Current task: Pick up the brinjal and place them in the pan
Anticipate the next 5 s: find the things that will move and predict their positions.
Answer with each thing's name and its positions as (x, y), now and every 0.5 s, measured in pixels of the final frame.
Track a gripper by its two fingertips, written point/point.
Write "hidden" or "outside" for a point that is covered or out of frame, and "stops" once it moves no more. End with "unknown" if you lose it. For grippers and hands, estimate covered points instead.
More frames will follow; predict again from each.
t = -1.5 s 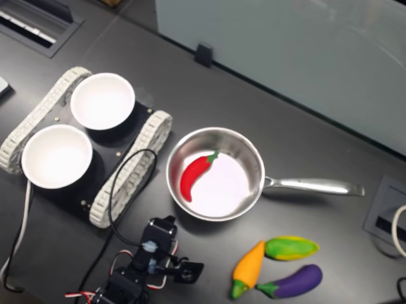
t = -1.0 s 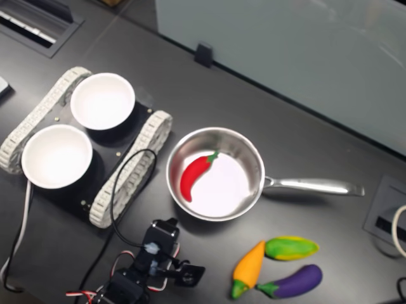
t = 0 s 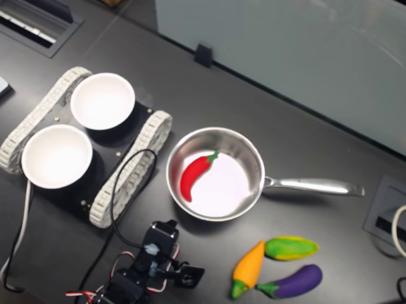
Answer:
robot's right gripper: (173, 222)/(172, 223) (173, 225)/(173, 226) (185, 228)/(184, 229) (201, 227)/(200, 228) (219, 228)/(218, 229) (256, 248)/(255, 248) (295, 275)/(285, 276) (315, 288)/(290, 291) (320, 289)/(286, 294) (323, 288)/(281, 297) (313, 287)/(273, 299)

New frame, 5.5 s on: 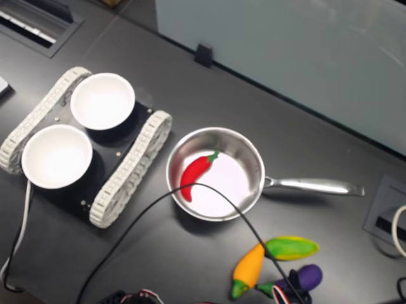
purple toy brinjal: (294, 283) (294, 283) (294, 283) (294, 282) (296, 283) (302, 286) (308, 289) (321, 283) (329, 256) (334, 246) (319, 228)
robot's right gripper: (312, 285)/(273, 299) (313, 284)/(276, 299) (306, 272)/(271, 289) (300, 274)/(269, 290) (296, 282)/(274, 293) (281, 289)/(274, 293) (289, 289)/(282, 291) (309, 274)/(302, 276) (324, 248)/(317, 250) (332, 240)/(325, 242) (322, 218)/(315, 220)

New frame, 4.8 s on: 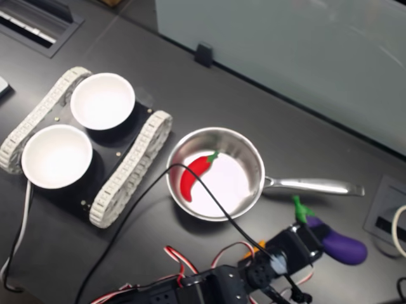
purple toy brinjal: (330, 238) (302, 212) (266, 184) (242, 169) (230, 172) (220, 174) (215, 173) (211, 170) (203, 189) stops
robot's right gripper: (328, 226)/(320, 228) (300, 201)/(294, 203) (265, 175)/(260, 178) (239, 160)/(235, 164) (221, 161)/(217, 165) (216, 169)/(212, 173) (213, 167)/(207, 175) (222, 151)/(205, 174) (225, 138)/(201, 173) (213, 153)/(202, 169) (196, 171)/(195, 172)

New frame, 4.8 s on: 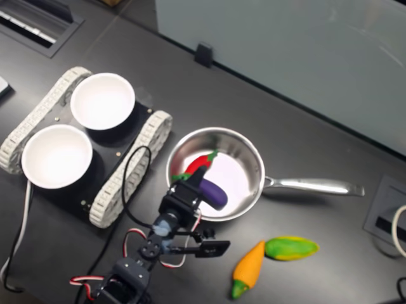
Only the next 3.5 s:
robot's right gripper: (203, 167)/(200, 171) (187, 176)/(186, 177) (179, 190)/(179, 191) (178, 205)/(177, 206) (176, 217)/(175, 218) (173, 224)/(173, 225) stops

